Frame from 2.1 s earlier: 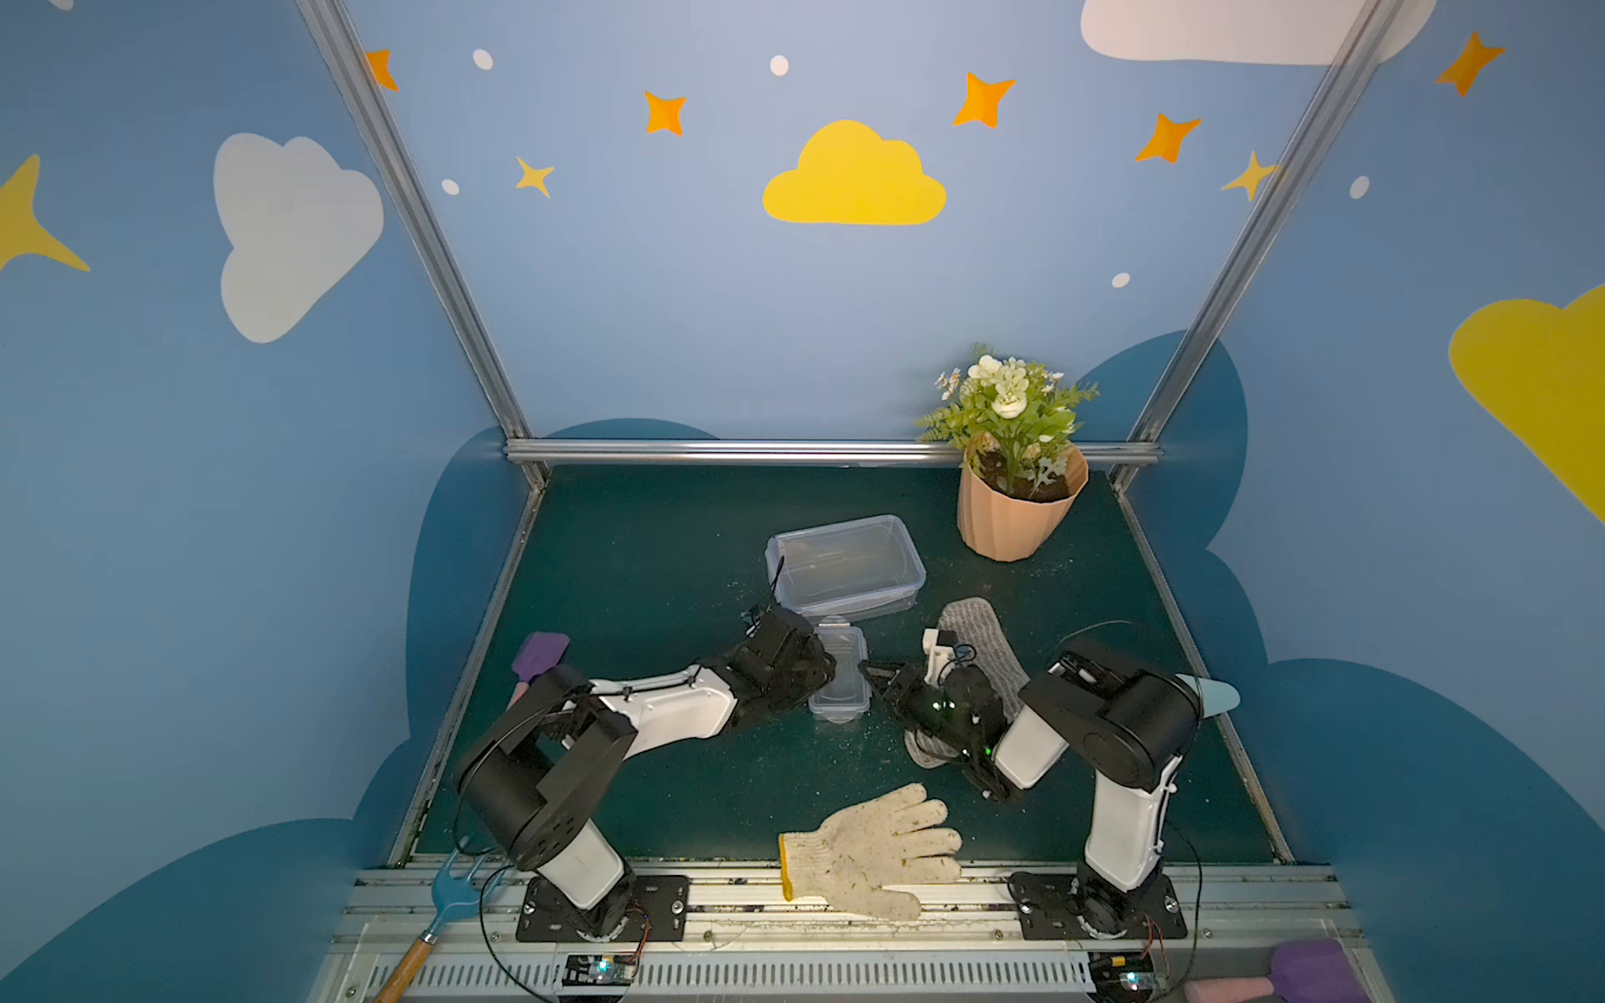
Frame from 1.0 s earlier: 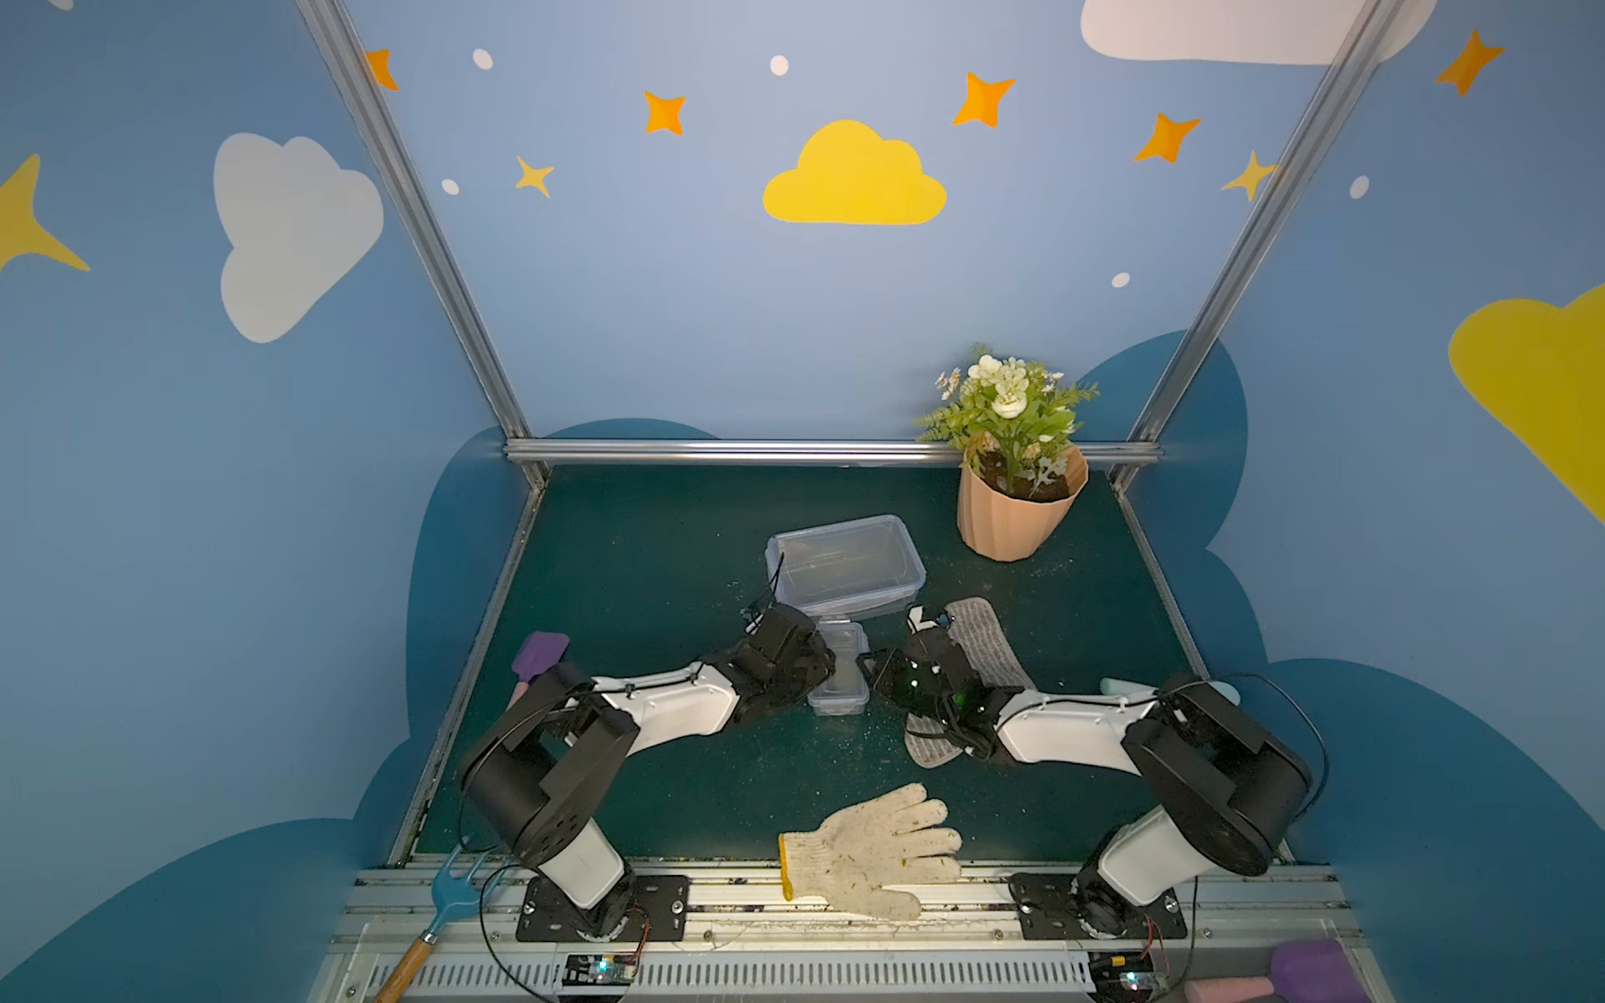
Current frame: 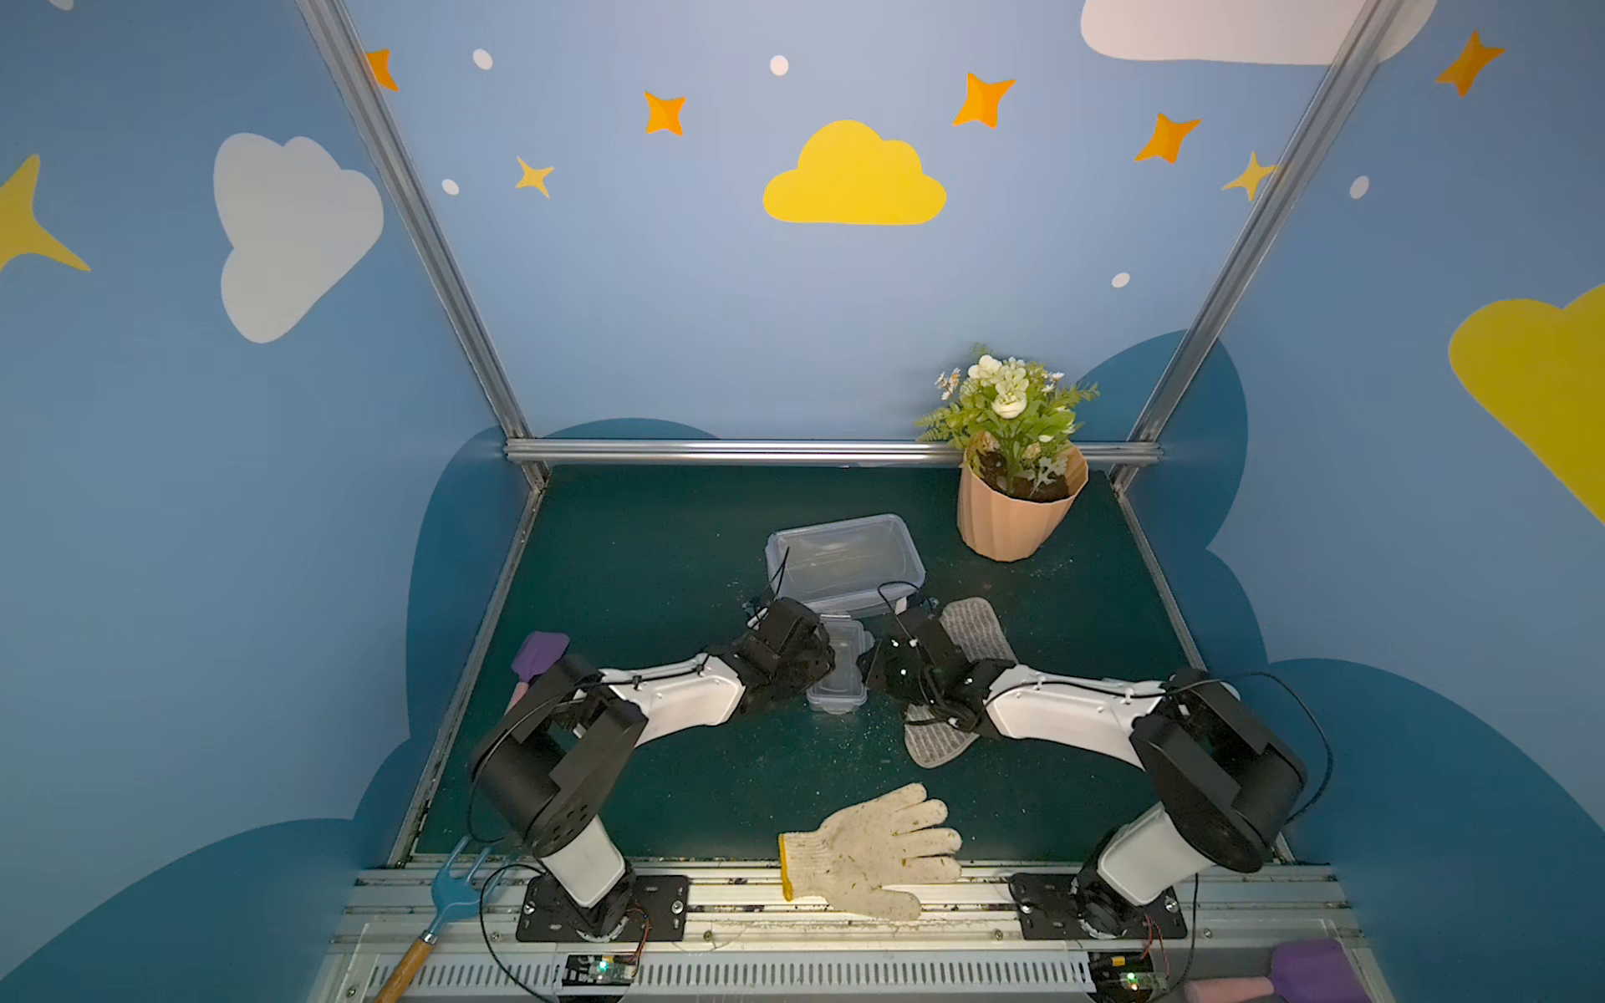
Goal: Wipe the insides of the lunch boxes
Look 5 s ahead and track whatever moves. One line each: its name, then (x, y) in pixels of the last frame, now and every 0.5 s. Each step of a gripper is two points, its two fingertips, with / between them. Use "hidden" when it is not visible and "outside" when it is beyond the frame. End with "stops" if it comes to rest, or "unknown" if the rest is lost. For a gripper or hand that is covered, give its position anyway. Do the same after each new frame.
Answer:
small clear lunch box: (838, 667) (838, 667) (839, 669) (833, 678) (821, 682) (813, 684) (816, 693) (821, 698) stops
small clear lid: (838, 662) (838, 662) (839, 664) (830, 673) (818, 678) (813, 681) (816, 688) (821, 693) stops
robot's left gripper: (808, 674)/(829, 658) (807, 672)/(829, 657) (807, 677)/(834, 659) (786, 691)/(822, 669) (770, 701)/(808, 675) (767, 697)/(795, 667) (779, 681)/(794, 657) (789, 681)/(800, 660) (793, 683)/(807, 656) (791, 702)/(807, 676) (795, 703)/(806, 683)
robot's right gripper: (857, 663)/(868, 667) (859, 664)/(865, 666) (852, 674)/(875, 682) (859, 660)/(868, 665) (844, 669)/(863, 679) (839, 668)/(840, 669) (844, 682)/(845, 683) (852, 690)/(853, 690) stops

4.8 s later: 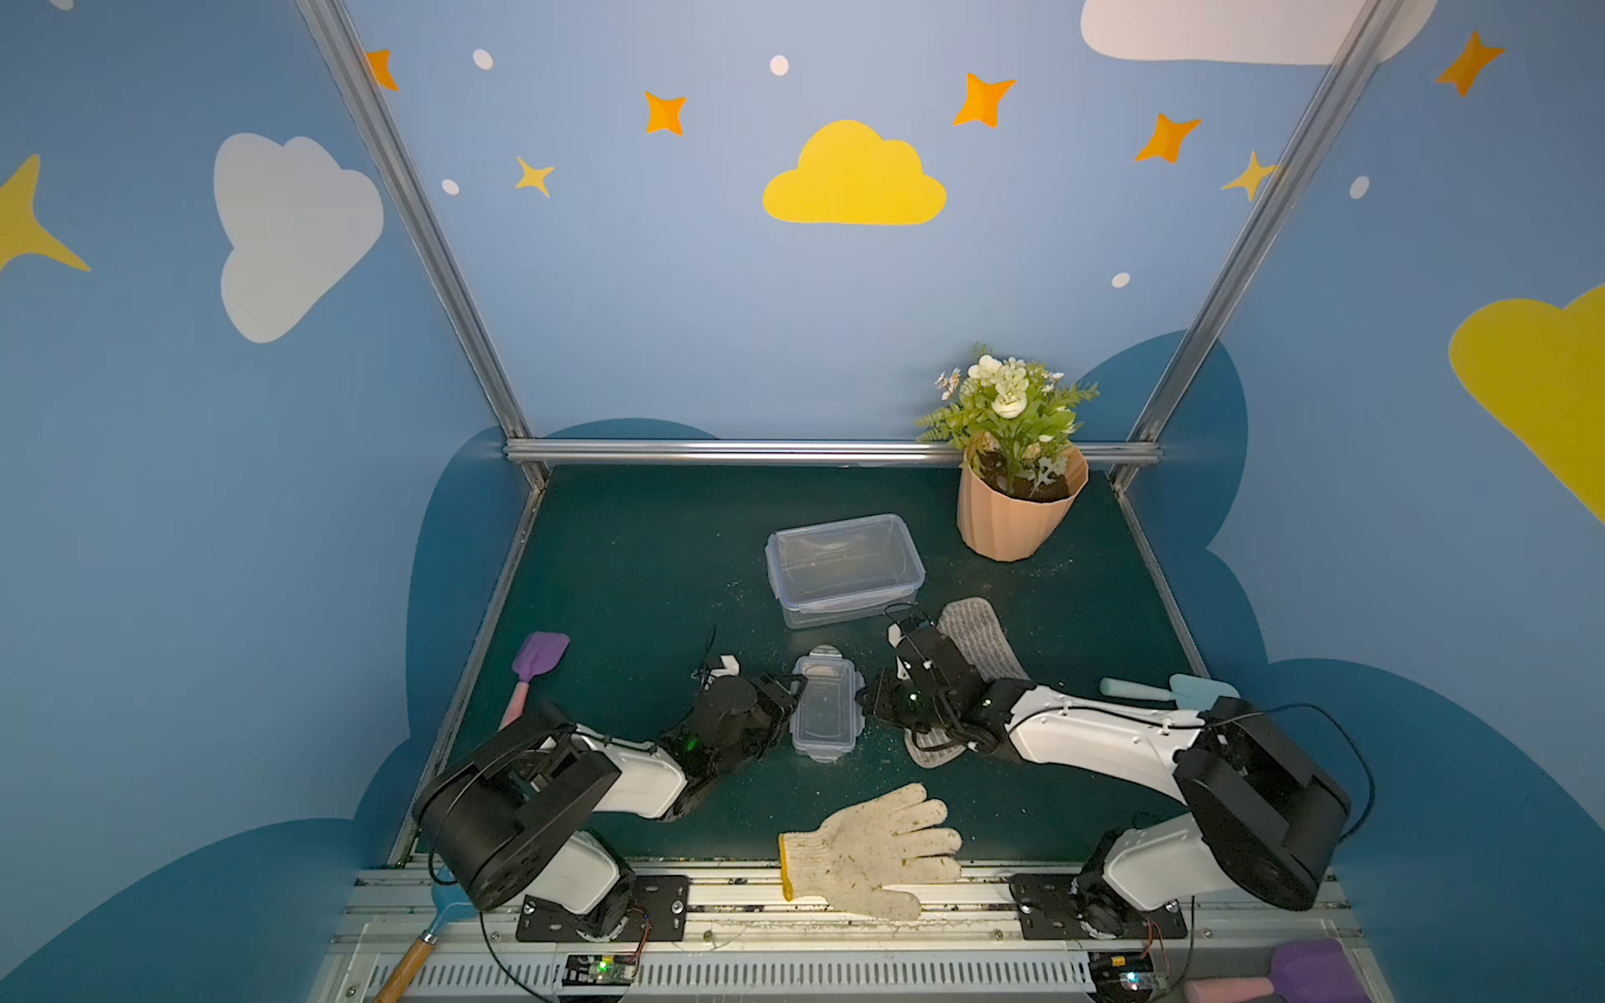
robot's left gripper: (793, 703)/(806, 680) (800, 694)/(808, 679) (803, 687)/(809, 674) stops

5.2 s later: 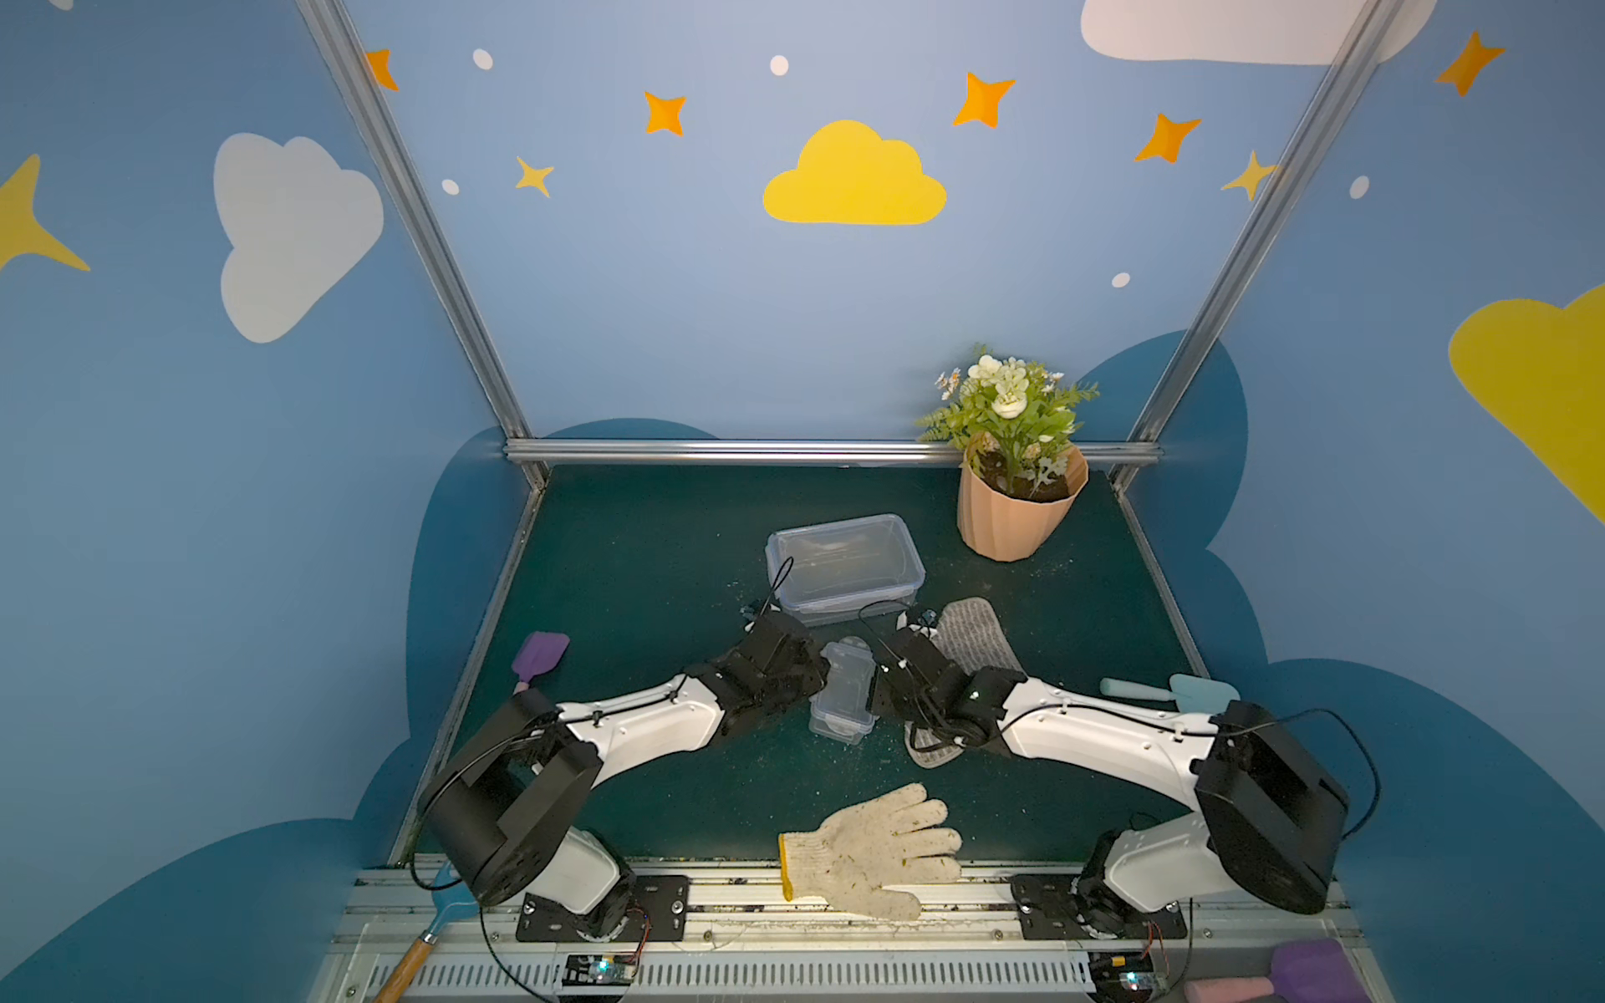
small clear lid: (845, 690) (845, 691) (844, 694) (839, 704) (835, 713) (833, 707) (819, 693) (796, 685) (777, 698) (761, 705) (745, 681)
robot's left gripper: (807, 679)/(819, 672) (805, 681)/(818, 675) (806, 683)/(819, 678) (781, 721)/(782, 720) (716, 752)/(748, 736) (751, 733)/(779, 699) (744, 675)/(771, 637) (729, 662)/(763, 621) (721, 718)/(760, 674) (711, 722)/(740, 690) (719, 704)/(722, 699)
robot's right gripper: (878, 686)/(880, 686) (878, 686)/(880, 686) (878, 686)/(880, 686) (869, 710)/(871, 710) (867, 708)/(869, 708) (862, 685)/(864, 685) (835, 672)/(836, 672) (796, 671)/(798, 669) (780, 692)/(781, 690) (757, 714)/(758, 711) (744, 743)/(756, 694)

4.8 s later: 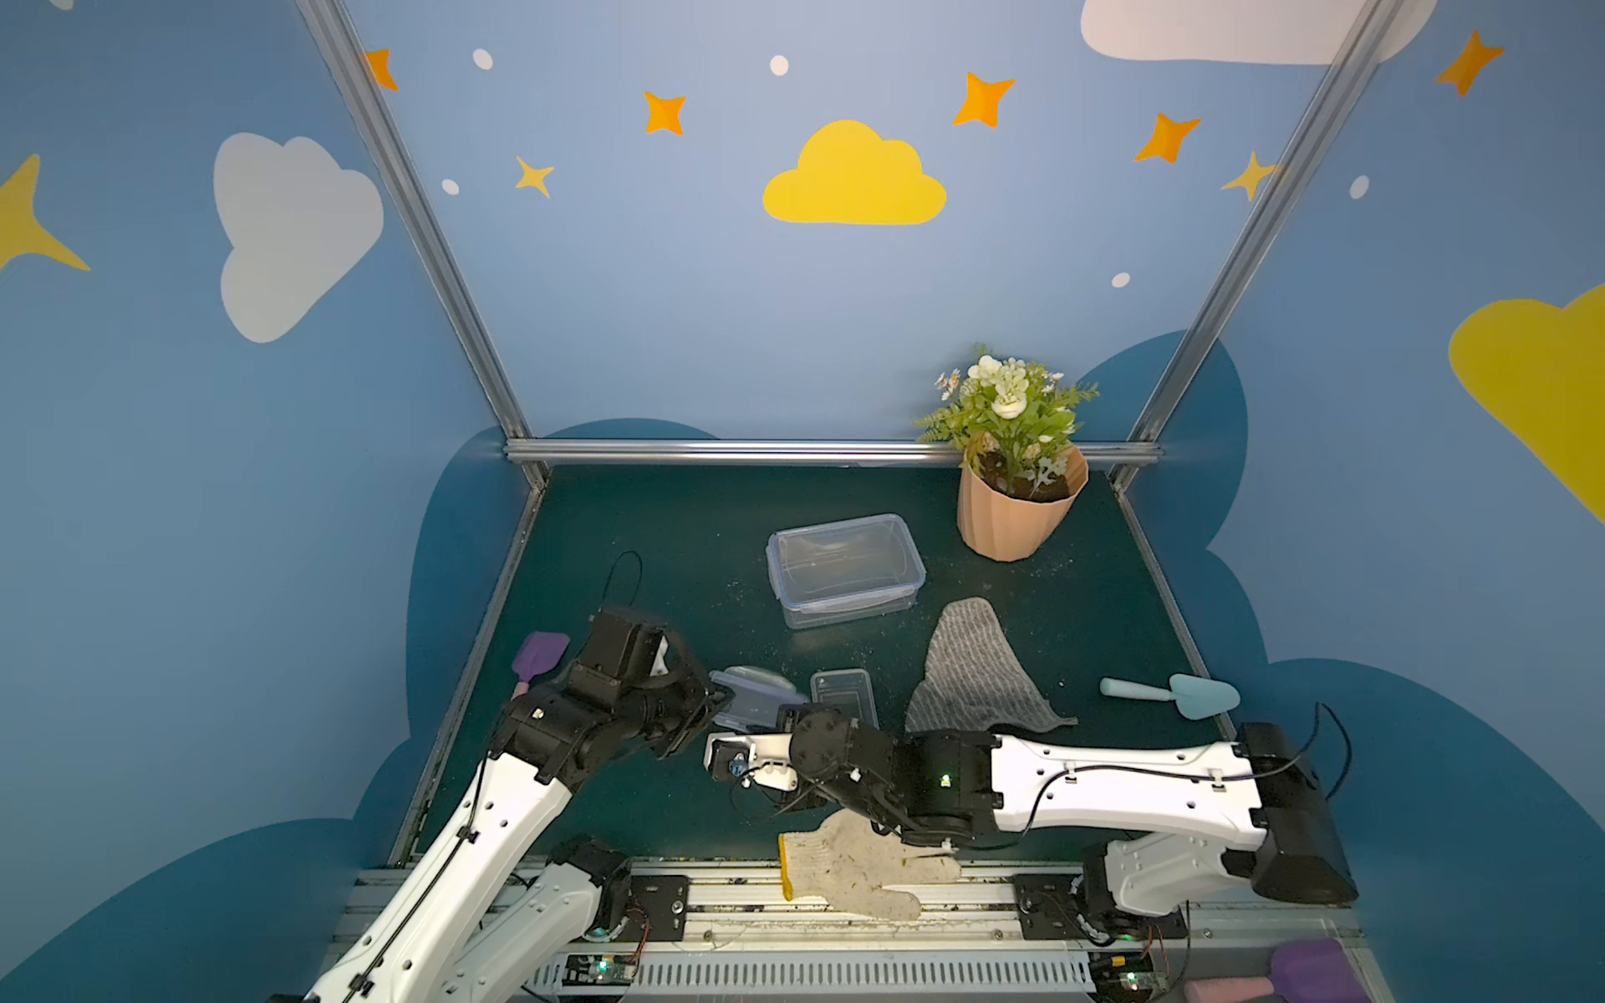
small clear lid: (755, 697) (730, 657) (705, 617) (680, 577) stops
grey striped cloth: (976, 687) (976, 687) (976, 687) (976, 687) (976, 687) (975, 686) (973, 685) (940, 687) (906, 690) (873, 692) (868, 690)
robot's left gripper: (726, 702)/(729, 698) (695, 672)/(698, 667) (646, 585)/(649, 581) (641, 593)/(658, 558) (636, 582)/(666, 531) (745, 657)/(794, 631) (787, 714)/(835, 697) (808, 708)/(832, 701) (832, 695)/(834, 694) stops
robot's right gripper: (752, 728)/(752, 726) (773, 730)/(799, 667) (854, 644)/(896, 600) (859, 631)/(902, 593) (886, 627)/(930, 602) (943, 654)/(991, 667) (941, 675)/(989, 687) (957, 684)/(959, 684) (920, 617)/(922, 617) (861, 704)/(863, 704) (845, 716)/(846, 716)

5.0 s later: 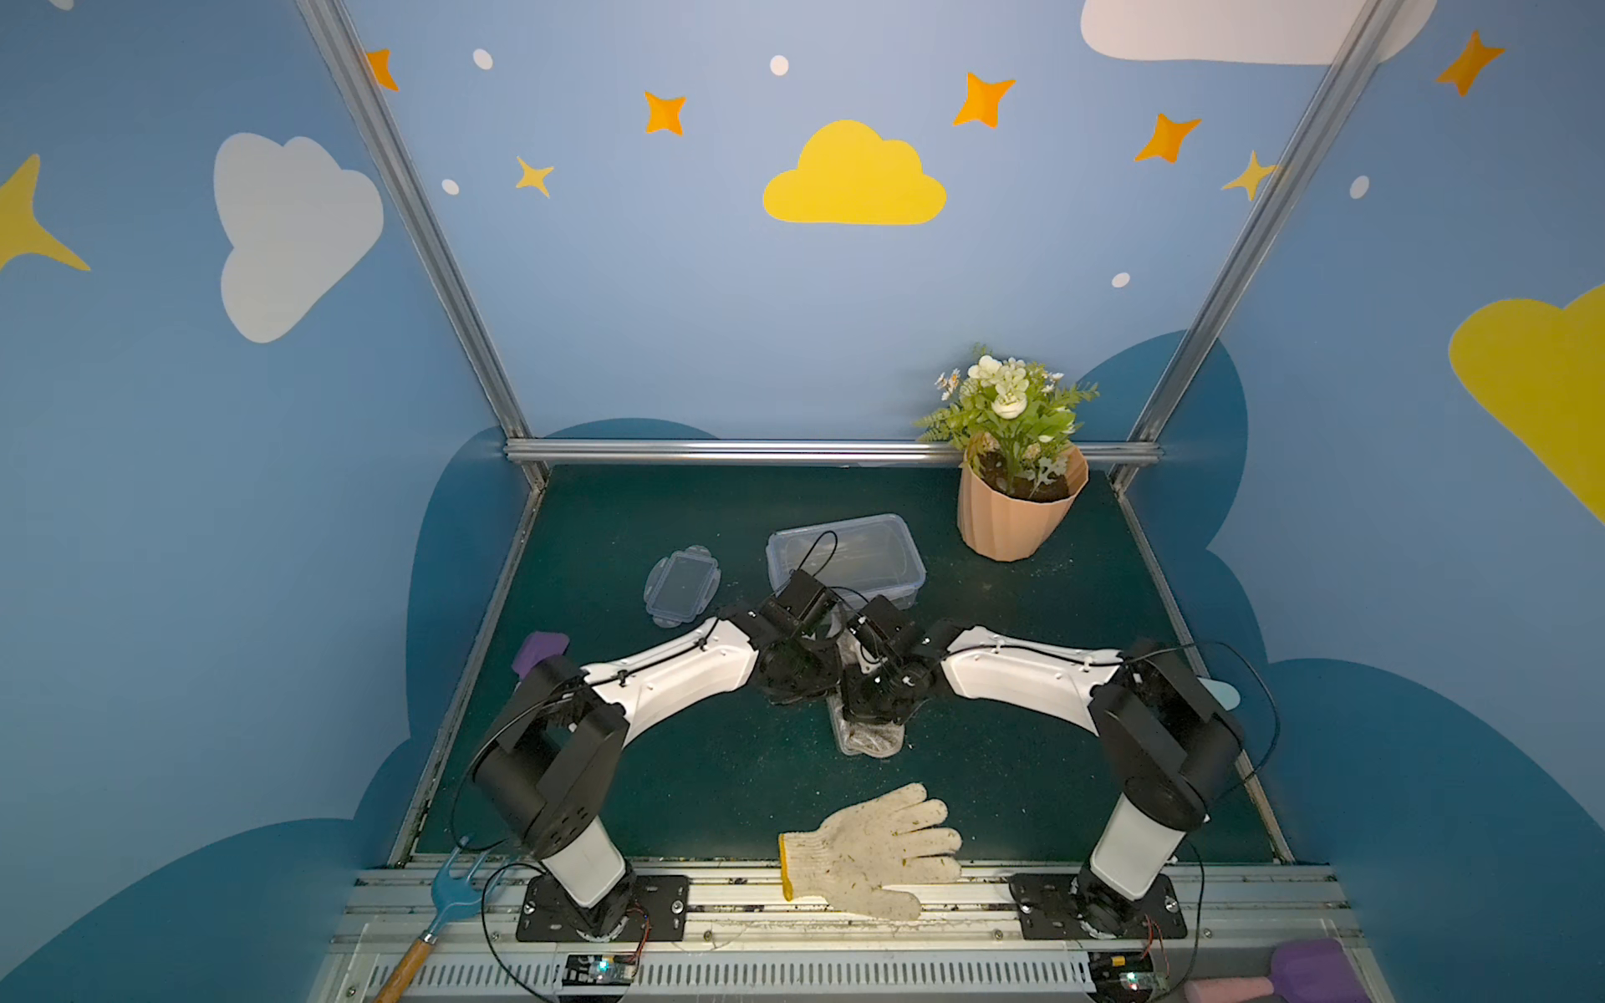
grey striped cloth: (868, 690) (875, 675) (873, 675) (858, 682) (858, 652) (865, 668) (855, 677) (858, 675) (858, 656) (869, 639) (913, 614)
robot's right gripper: (845, 716)/(846, 716) (855, 683)/(856, 683) (888, 689)/(890, 689) (841, 728)/(843, 728) (831, 666)/(833, 666) (861, 655)/(863, 655) (855, 727)/(856, 726) (829, 701)/(830, 702) (835, 673)/(836, 673) (845, 649)/(846, 649) (921, 616)/(922, 616)

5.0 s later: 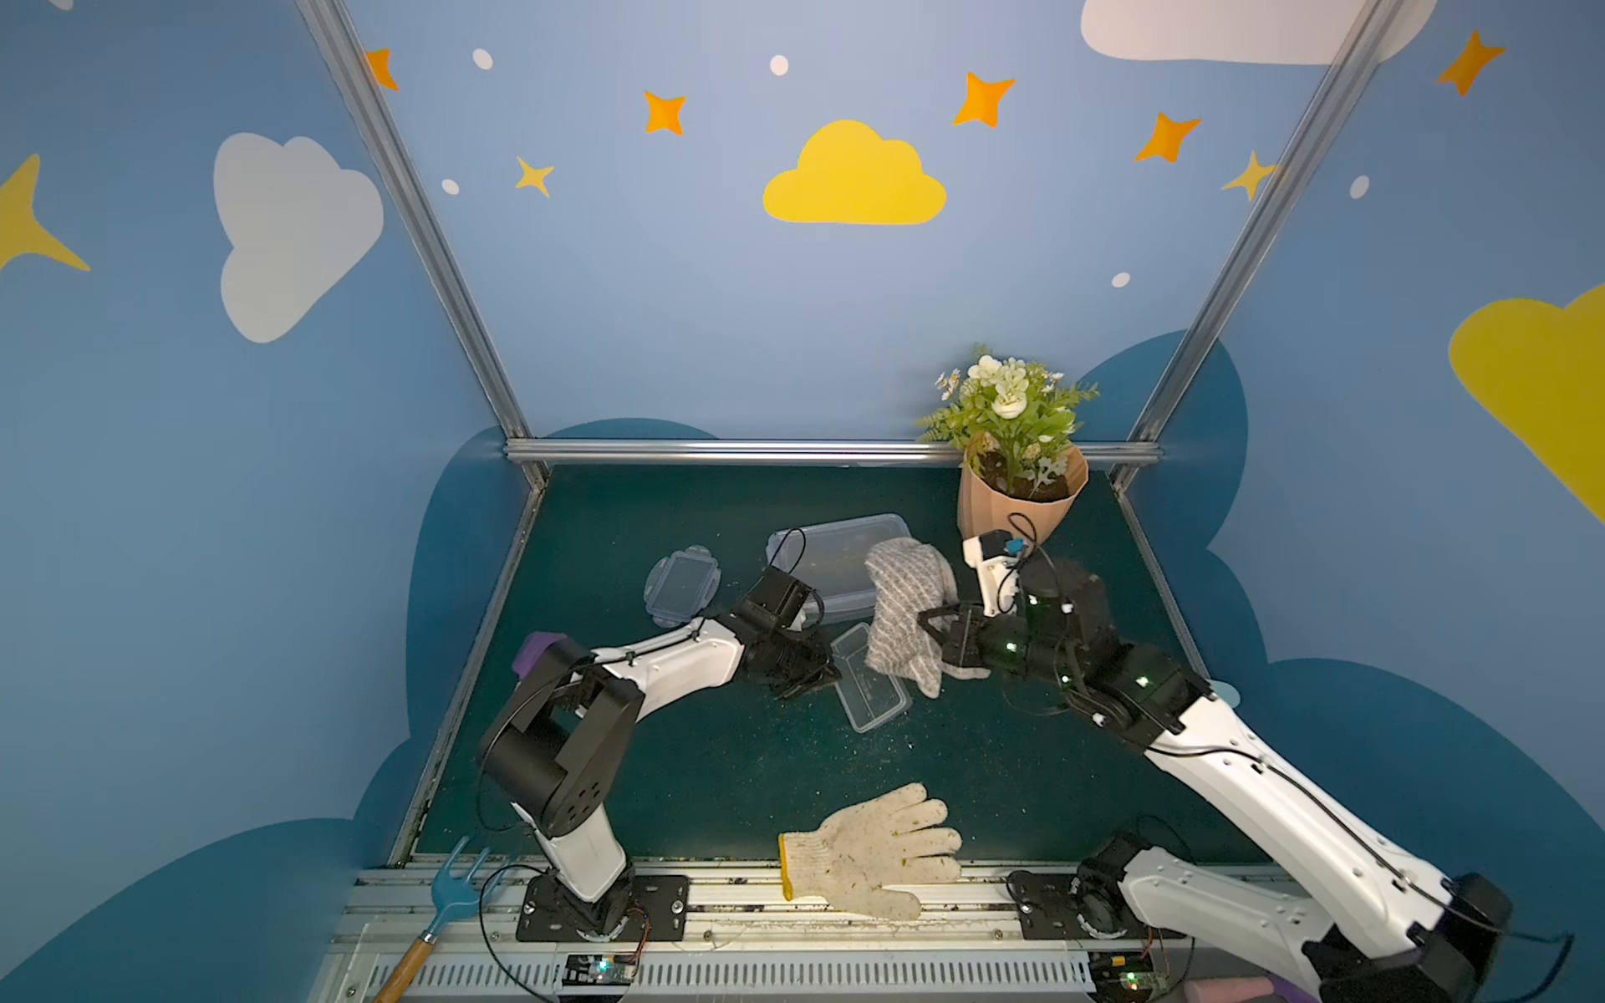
small clear lunch box: (868, 677) (787, 617) (752, 589) (743, 583) stops
grey striped cloth: (913, 614) (1006, 637) (1011, 659) (1008, 653) (1008, 661) (1015, 672) stops
robot's left gripper: (835, 677)/(836, 676) (756, 615)/(757, 614) (724, 587)/(726, 586) (715, 572)/(717, 572) (704, 576)/(714, 576) (691, 555)/(732, 556) (718, 520)/(764, 508) (788, 559)/(833, 542) (783, 550)/(831, 535) (767, 546)/(817, 530) (779, 559)/(827, 543)
robot's right gripper: (921, 616)/(922, 616) (1006, 629)/(1007, 630) (1013, 643)/(1014, 644) (1012, 638)/(1013, 639) (1004, 632)/(1022, 645) (1010, 630)/(1050, 655) (995, 602)/(1033, 624) (940, 524)/(969, 542) (915, 508)/(941, 525) (897, 518)/(925, 534) (890, 533)/(918, 547)

